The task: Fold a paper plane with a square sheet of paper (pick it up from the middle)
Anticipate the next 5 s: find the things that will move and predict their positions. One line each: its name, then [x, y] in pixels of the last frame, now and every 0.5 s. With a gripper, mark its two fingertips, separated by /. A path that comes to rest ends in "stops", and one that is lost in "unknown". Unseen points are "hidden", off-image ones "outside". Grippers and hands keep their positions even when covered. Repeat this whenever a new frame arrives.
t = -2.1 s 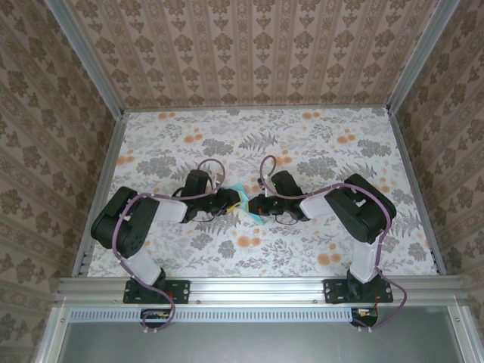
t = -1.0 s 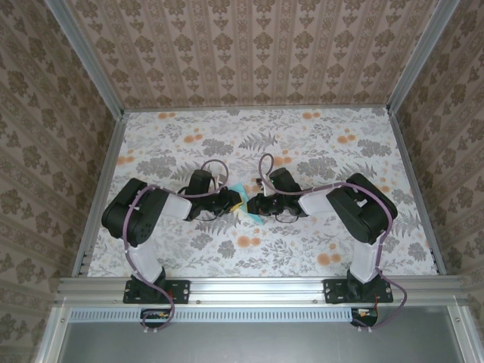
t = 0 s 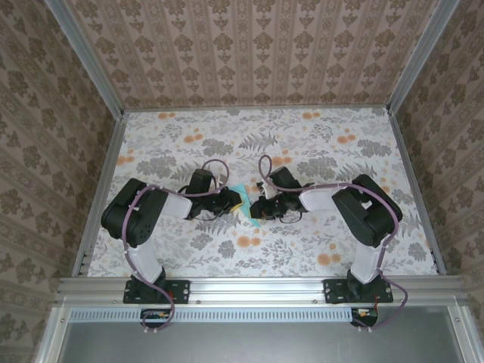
robot's right gripper: [249, 216]/[252, 217] [251, 218]/[254, 218] [251, 221]/[254, 221] [250, 216]/[254, 216] [250, 217]/[253, 218] [251, 217]/[255, 217] [249, 219]/[253, 220] [250, 227]/[252, 227] [254, 226]/[254, 226] stops

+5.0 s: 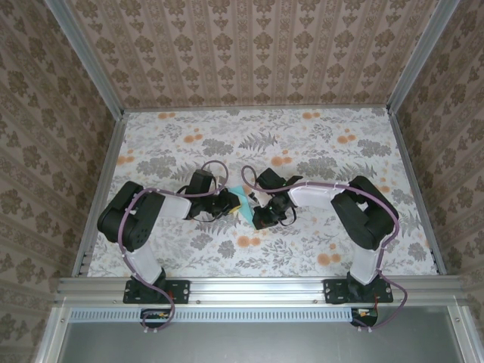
turquoise paper plane: [241, 204] [241, 204] [244, 207] [246, 210] stops
robot's left gripper: [239, 206]/[240, 205] [239, 206]/[240, 205] [239, 206]/[240, 205] [239, 206]/[240, 205] [239, 206]/[240, 205] [236, 195]/[239, 193] [245, 210]/[247, 209] [247, 215]/[248, 214] stops
robot's right gripper: [256, 228]/[258, 228] [251, 218]/[253, 217] [248, 221]/[249, 221] [251, 226]/[252, 225] [257, 236]/[258, 236] [257, 236]/[258, 236] [257, 234]/[258, 234] [255, 231]/[257, 231] [250, 221]/[252, 221] [255, 229]/[256, 229] [260, 237]/[261, 237]

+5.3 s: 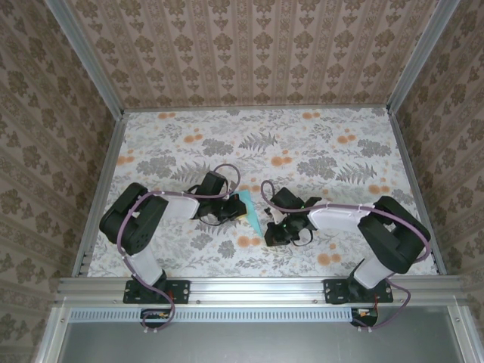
turquoise paper plane: [249, 209] [249, 209] [248, 208] [248, 208] [247, 207] [246, 206] [245, 206] [245, 206] [245, 206] [254, 200] [263, 196]
robot's left gripper: [245, 213]/[246, 213] [245, 213]/[246, 213] [243, 208]/[244, 207] [240, 202]/[242, 201] [231, 196]/[232, 195] [218, 186]/[222, 184] [210, 186]/[225, 182] [229, 197]/[246, 192] [235, 203]/[245, 200] [242, 200]/[242, 200] [252, 194]/[256, 193]
robot's right gripper: [267, 244]/[268, 244] [251, 222]/[252, 222] [255, 226]/[256, 226] [255, 227]/[257, 226] [256, 227]/[257, 226] [253, 223]/[257, 223] [264, 184]/[280, 186] [284, 190]/[303, 194] stops

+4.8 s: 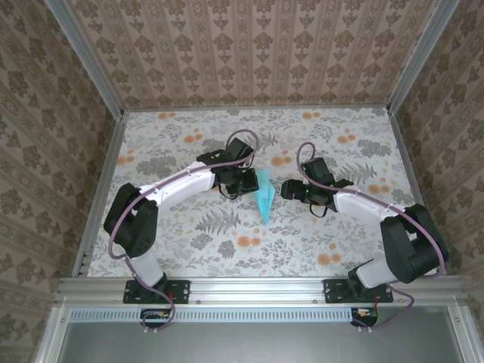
turquoise paper plane: [264, 194] [263, 201] [262, 203] [261, 203] [260, 203] [259, 203] [259, 203] [260, 203] [265, 204] [269, 206] [269, 203]
robot's left gripper: [253, 190]/[255, 189] [246, 200]/[256, 197] [252, 197]/[265, 195] [254, 199]/[256, 199] [245, 205]/[245, 205] [248, 202]/[248, 202] [248, 202]/[248, 202] [249, 202]/[249, 202] [225, 188]/[237, 184] [193, 191]/[217, 182] [189, 194]/[213, 185]
robot's right gripper: [285, 191]/[303, 195] [284, 190]/[303, 194] [284, 190]/[302, 194] [284, 191]/[302, 194] [271, 196]/[284, 197] [259, 209]/[270, 209] [254, 215]/[264, 215] [257, 213]/[263, 213] [275, 211]/[275, 211] stops

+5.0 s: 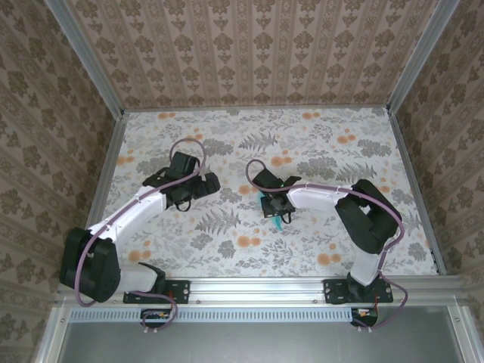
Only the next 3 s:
turquoise paper plane: [269, 206] [262, 172] [268, 166] [271, 164] stops
robot's left gripper: [189, 194]/[213, 185] [187, 194]/[211, 184] [186, 196]/[210, 186] [172, 183]/[197, 175] [131, 177]/[158, 166] [131, 190]/[158, 182] [142, 174]/[169, 172]
robot's right gripper: [274, 210]/[275, 209] [267, 173]/[267, 173] [270, 169]/[273, 169] [267, 168]/[279, 168] [308, 140]/[336, 146] [344, 169]/[371, 177] [330, 166]/[357, 169]

